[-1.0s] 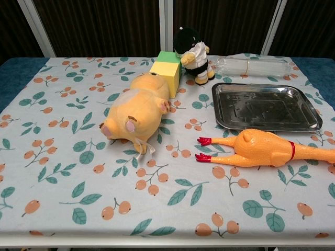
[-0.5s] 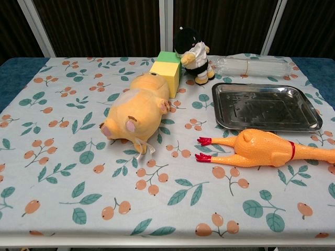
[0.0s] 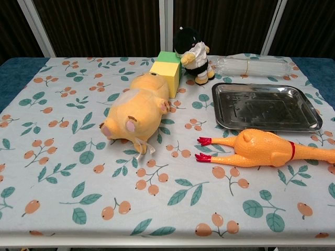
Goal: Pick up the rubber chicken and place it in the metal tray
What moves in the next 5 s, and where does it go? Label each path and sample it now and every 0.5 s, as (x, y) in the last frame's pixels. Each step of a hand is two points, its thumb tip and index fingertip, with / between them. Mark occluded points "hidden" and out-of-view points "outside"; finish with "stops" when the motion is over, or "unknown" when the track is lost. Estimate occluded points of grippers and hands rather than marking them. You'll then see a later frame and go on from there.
orange rubber chicken: (272, 150) (272, 150) (269, 145) (271, 108) (202, 27) (141, 16) (116, 13) (116, 14) (111, 19) (113, 17) (120, 19)
right robot hand: outside (315, 166)/(299, 141) (305, 157)/(297, 140) (320, 109)/(310, 96) (249, 20)/(246, 9) (191, 0)/(187, 0) outside outside (155, 0)/(152, 0) (160, 0)/(155, 0) (164, 0)/(160, 0)
left robot hand: outside outside outside outside outside (61, 22)/(84, 11) (84, 14)/(86, 18) (92, 20)/(86, 24) (93, 30)/(79, 35) (91, 23)/(81, 27) (90, 20)/(93, 18)

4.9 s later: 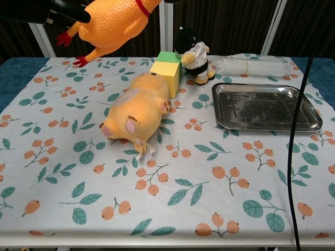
orange rubber chicken: (121, 18) (115, 22) (108, 22) (104, 19) (107, 16) (110, 19) (108, 21) (113, 18) (151, 12) (221, 23) (264, 71)
right robot hand: (164, 0)/(160, 0) outside (148, 2)/(144, 0) (152, 1)/(147, 0) outside outside outside (149, 1)/(144, 0) outside (270, 20)/(266, 11) (306, 74)/(302, 64)
left robot hand: (88, 19)/(93, 16) (96, 27)/(94, 25) (98, 26)/(87, 28) (96, 22)/(84, 27) (90, 16)/(85, 21) (92, 22)/(90, 23) (95, 29)/(86, 29) (88, 16)/(83, 23) (79, 0)/(86, 11) outside outside

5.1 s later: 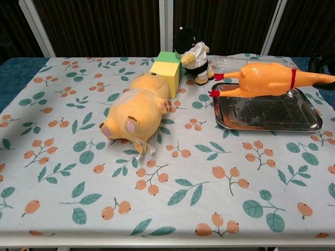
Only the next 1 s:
orange rubber chicken: (273, 81) (275, 89) (280, 106)
right robot hand: (314, 85)/(309, 74) (313, 98)/(309, 87) (321, 129)/(298, 87)

